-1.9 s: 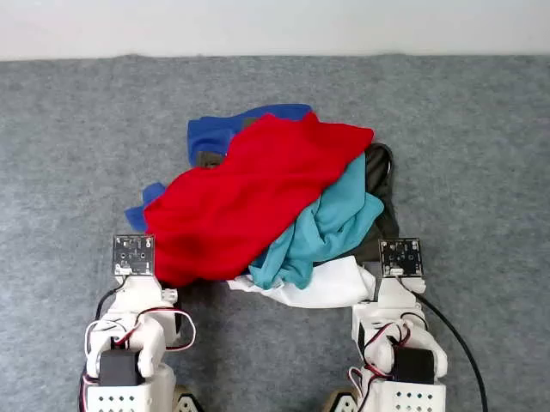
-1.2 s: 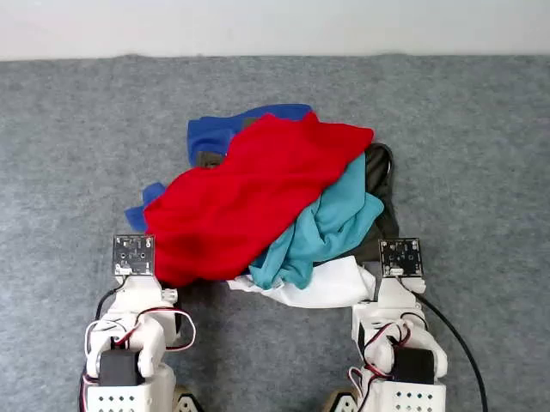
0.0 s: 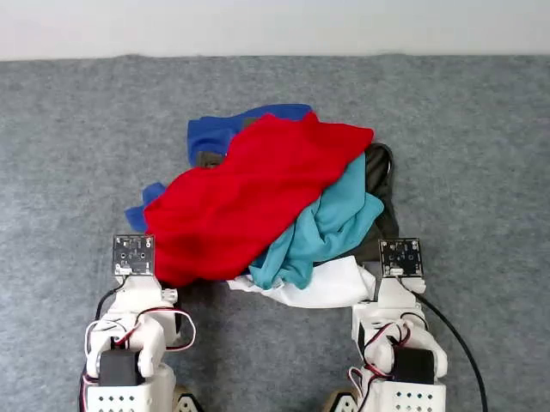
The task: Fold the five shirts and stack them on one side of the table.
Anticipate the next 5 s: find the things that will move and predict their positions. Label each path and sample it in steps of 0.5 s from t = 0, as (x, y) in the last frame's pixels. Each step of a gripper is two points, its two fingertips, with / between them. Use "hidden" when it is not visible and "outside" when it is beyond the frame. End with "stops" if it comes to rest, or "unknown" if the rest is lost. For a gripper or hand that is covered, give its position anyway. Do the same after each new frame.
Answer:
red shirt: (245, 197) (245, 197) (245, 197) (245, 197) (245, 197) (247, 197) (252, 190) (205, 168) (48, 175) (11, 225) (9, 284)
teal shirt: (311, 216) (311, 216) (311, 216) (311, 216) (311, 216) (311, 216) (310, 212) (250, 185) (81, 173) (34, 207) (23, 252)
dark olive shirt: (312, 192) (312, 192) (312, 192) (312, 192) (312, 192) (312, 192) (311, 190) (290, 195) (164, 214) (105, 241) (69, 269)
left gripper: (153, 299)/(158, 299) (153, 299)/(158, 299) (157, 297)/(162, 299) (165, 272)/(173, 275) (191, 234)/(220, 254) (208, 213)/(256, 251) (223, 210)/(246, 230) (167, 181)/(180, 186) outside outside outside

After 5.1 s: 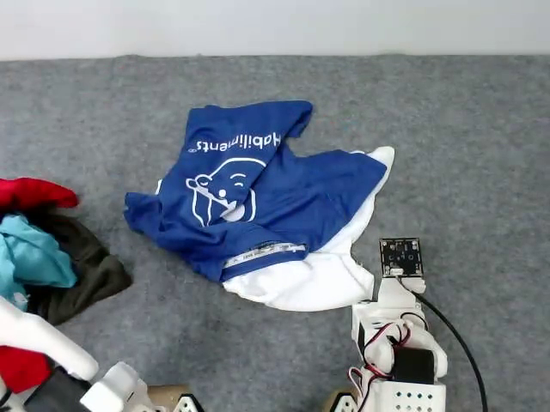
blue printed shirt: (253, 191) (253, 191) (253, 191) (252, 187) (246, 180) (192, 184) (23, 197) (20, 206) stops
left gripper: outside (47, 193)/(103, 185) (193, 225)/(226, 249) (203, 220)/(219, 231) (196, 207)/(202, 212) (167, 196)/(173, 200) outside outside (7, 262)/(37, 264) (155, 229)/(196, 243) (265, 245)/(295, 267)

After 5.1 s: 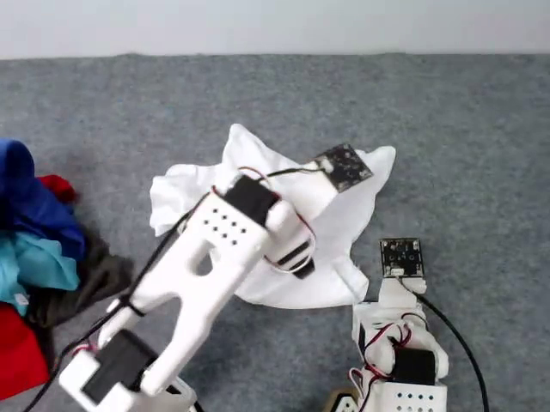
left gripper: (283, 251)/(309, 275) (308, 257)/(329, 280) (317, 262)/(321, 267) (318, 252)/(322, 257) (311, 237)/(315, 242) (270, 296)/(274, 301) (274, 294)/(288, 312) (278, 291)/(292, 308) (284, 287)/(290, 294) (279, 280)/(290, 300) (260, 266)/(273, 282)

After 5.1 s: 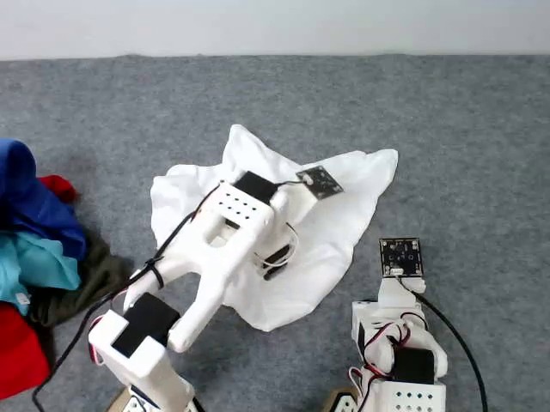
white printed shirt: (267, 222) (267, 222) (267, 222) (266, 221) (249, 214) (244, 216) (239, 218) (238, 222) (238, 222) (239, 223) (243, 224)
left gripper: (256, 264)/(269, 279) (258, 289)/(271, 307) (260, 293)/(265, 298) (270, 272)/(274, 277) (213, 262)/(217, 267) (190, 273)/(194, 278) (166, 284)/(171, 290) (161, 297)/(165, 302) (160, 296)/(164, 301) (160, 294)/(164, 300) (161, 291)/(165, 296)
right gripper: (382, 302)/(376, 302) (382, 302)/(376, 302) (382, 302)/(376, 302) (382, 302)/(376, 302) (382, 302)/(376, 302) (387, 281)/(381, 282) (392, 260)/(387, 262) (395, 213)/(387, 215) (386, 175)/(365, 180) (375, 175)/(356, 181) (375, 205)/(369, 208)

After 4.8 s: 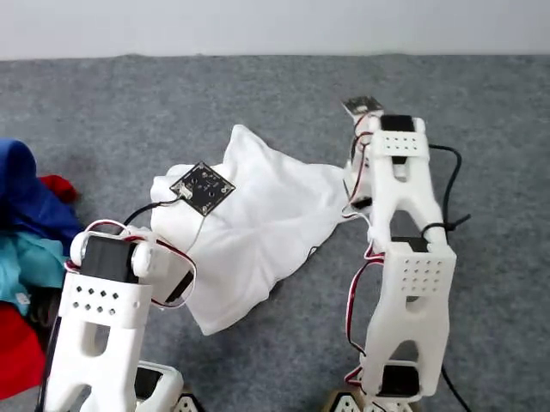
white printed shirt: (242, 224) (245, 223) (244, 223) (243, 224) (242, 224) (240, 213) (236, 174) (245, 139) (239, 181) (247, 223) (271, 219)
left gripper: (160, 294)/(164, 300) (162, 286)/(167, 291) (165, 287)/(169, 292) (167, 288)/(171, 293) (169, 288)/(174, 294) (153, 267)/(158, 272) (88, 169)/(94, 175) (54, 30)/(60, 41) (15, 45)/(17, 51) (20, 54)/(20, 61) (118, 67)/(121, 75)
right gripper: (367, 203)/(361, 205) (387, 209)/(381, 212) (376, 209)/(370, 211) (366, 208)/(360, 210) (355, 207)/(349, 209) (369, 185)/(363, 188) (414, 115)/(408, 117) (455, 61)/(448, 64) (523, 106)/(520, 112) (521, 159)/(499, 161) (446, 132)/(437, 135)

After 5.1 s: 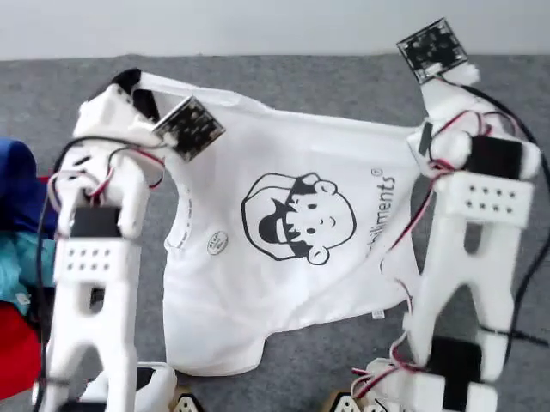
white printed shirt: (276, 219) (275, 195) (275, 189) (275, 210) (270, 241) (270, 253) stops
left gripper: (137, 70)/(141, 78) (159, 28)/(161, 37) (161, 21)/(162, 29) (178, 91)/(180, 98) (175, 192)/(176, 198) (186, 267)/(187, 273) (189, 310)/(190, 317) (190, 298)/(195, 321) (182, 261)/(197, 286) (177, 237)/(193, 254) (177, 228)/(188, 239)
right gripper: (431, 127)/(425, 130) (410, 91)/(404, 94) (392, 96)/(386, 99) (399, 113)/(393, 115) (407, 166)/(401, 169) (414, 204)/(408, 207) (410, 229)/(404, 232) (419, 224)/(406, 232) (421, 204)/(399, 214) (417, 190)/(396, 198) (413, 187)/(399, 193)

